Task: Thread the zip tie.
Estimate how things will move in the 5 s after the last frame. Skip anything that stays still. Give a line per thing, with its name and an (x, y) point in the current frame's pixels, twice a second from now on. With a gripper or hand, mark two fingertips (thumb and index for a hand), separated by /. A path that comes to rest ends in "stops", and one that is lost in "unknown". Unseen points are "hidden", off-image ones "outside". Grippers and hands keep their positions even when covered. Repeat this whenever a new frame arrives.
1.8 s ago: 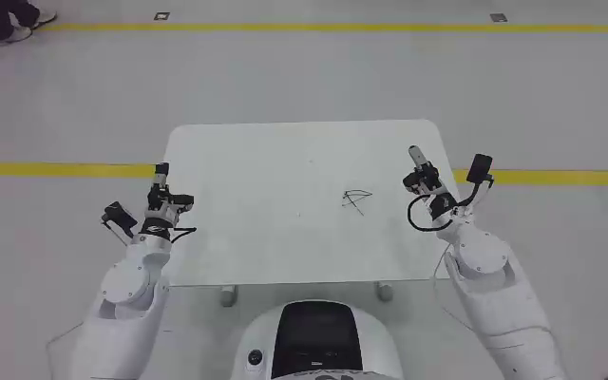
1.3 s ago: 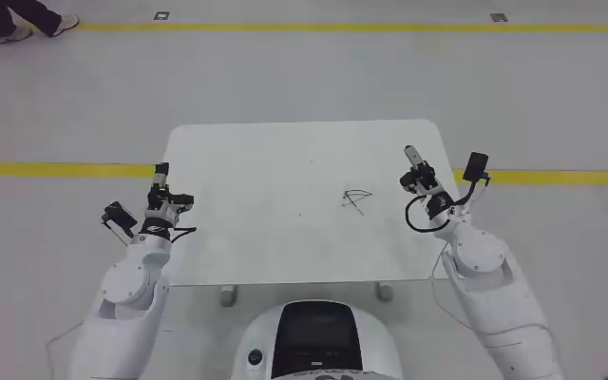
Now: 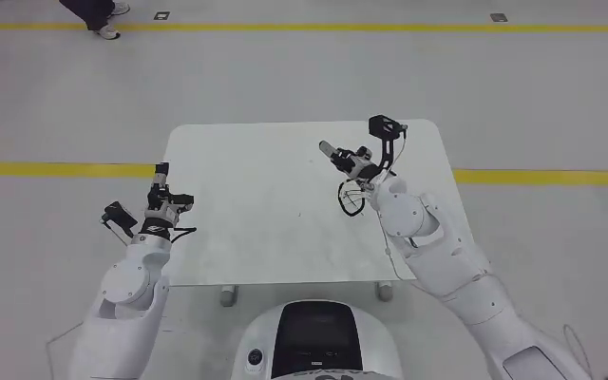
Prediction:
robot's right gripper: (319, 143)/(358, 155) (313, 145)/(356, 151) (320, 161)/(362, 148) (320, 161)/(362, 148) (319, 171)/(361, 154) (326, 190)/(365, 165) (331, 197)/(367, 168) (335, 198)/(373, 174) (335, 196)/(374, 172) (348, 196)/(359, 189) (352, 200)/(352, 200)

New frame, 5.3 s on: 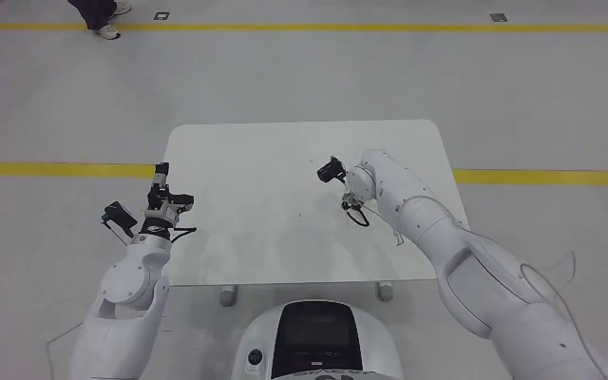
black zip tie: (354, 203) (353, 204) (352, 206) (350, 208) (348, 210) stops
bunch of black zip ties: (355, 199) (354, 201) (353, 203) (352, 204) (351, 206) stops
clear plastic box: (356, 202) (355, 204) (354, 206) (353, 207) (351, 209) stops
robot's right gripper: (349, 205)/(349, 205) (346, 211)/(347, 211) (344, 209)/(353, 201) (349, 210)/(352, 207) (345, 213)/(351, 208) (339, 219)/(346, 213) (342, 219)/(349, 212) (346, 217)/(346, 217) (345, 214)/(346, 214) (343, 219)/(349, 214) (346, 219)/(346, 219)

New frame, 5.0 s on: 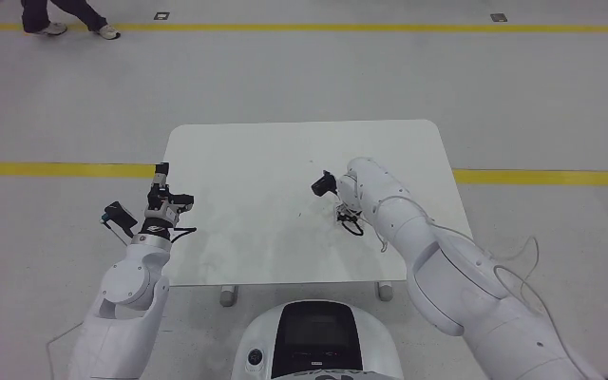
robot's right gripper: (346, 219)/(346, 219) (351, 210)/(351, 210) (345, 209)/(346, 209) (341, 210)/(341, 210) (337, 207)/(338, 207) (337, 212)/(338, 212) (339, 212)/(340, 212) (342, 212)/(343, 212) stops

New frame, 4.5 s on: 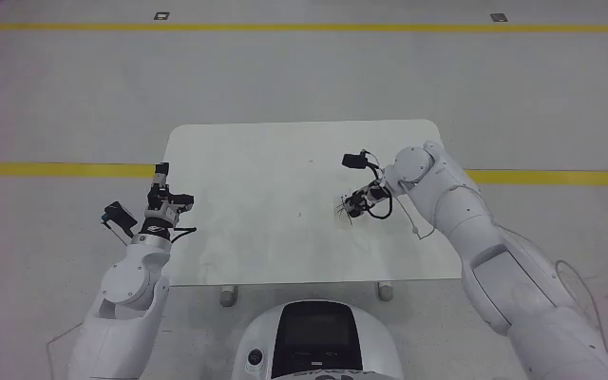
black zip tie: (346, 210) (344, 207) (339, 198) (332, 180) (331, 179) (330, 177) (328, 169) (328, 154) (322, 151) (313, 155) (304, 160)
robot's left gripper: (183, 197)/(161, 164) (183, 197)/(161, 164) (183, 197)/(161, 164) (183, 197)/(161, 164) (183, 197)/(161, 164) (183, 197)/(161, 164) (183, 197)/(161, 164) (183, 197)/(161, 164) (183, 197)/(161, 164) (219, 191)/(206, 159) (236, 188)/(232, 162)
robot's right gripper: (344, 210)/(345, 210) (342, 207)/(342, 207) (337, 198)/(337, 197) (330, 179)/(330, 179) (329, 177)/(329, 177) (329, 177)/(329, 177) (327, 159)/(327, 160) (326, 152)/(326, 152) (325, 147)/(325, 147) (313, 154)/(313, 154) (304, 157)/(304, 157)

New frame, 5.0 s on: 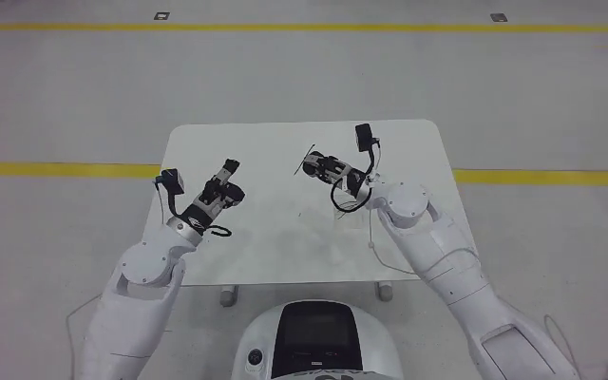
black zip tie: (304, 160) (297, 163) (293, 166) (292, 170) (292, 174) (292, 178) (291, 182) stops
robot's left gripper: (236, 188)/(232, 162) (246, 191)/(244, 165) (268, 194)/(263, 165) (276, 192)/(268, 165) (273, 190)/(267, 163) (277, 193)/(272, 167) (279, 196)/(275, 171) (283, 190)/(282, 178) (284, 188)/(284, 187) (284, 189)/(284, 189) (278, 191)/(278, 190)
robot's right gripper: (304, 157)/(304, 157) (298, 162)/(298, 162) (293, 165)/(293, 165) (290, 169)/(290, 169) (289, 170)/(289, 171) (292, 175)/(292, 176) (292, 180)/(292, 181) (294, 181)/(294, 182) (294, 182)/(294, 182) (295, 181)/(296, 182) (304, 166)/(313, 192)

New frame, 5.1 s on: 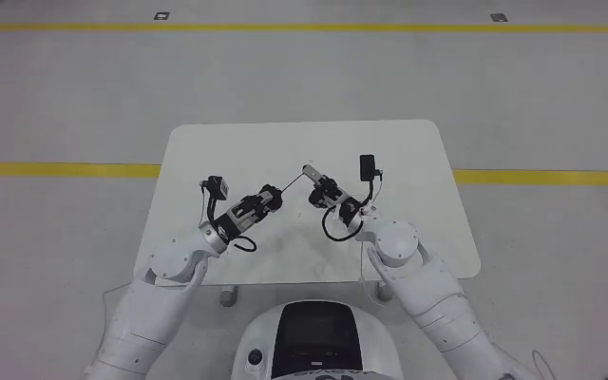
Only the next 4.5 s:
black zip tie: (290, 185) (282, 203) (277, 206) (275, 215) (275, 225) (277, 220) stops
robot's left gripper: (278, 190)/(278, 190) (268, 205)/(268, 205) (262, 209)/(262, 208) (258, 212)/(258, 211) (261, 225)/(261, 225) stops
robot's right gripper: (305, 166)/(314, 192) (316, 162)/(319, 195) (310, 176)/(315, 209) (312, 178)/(309, 215) (314, 180)/(307, 219) (313, 186)/(301, 223) (298, 202)/(293, 225) (295, 207)/(292, 223) (295, 213)/(294, 221) (295, 218)/(295, 219)

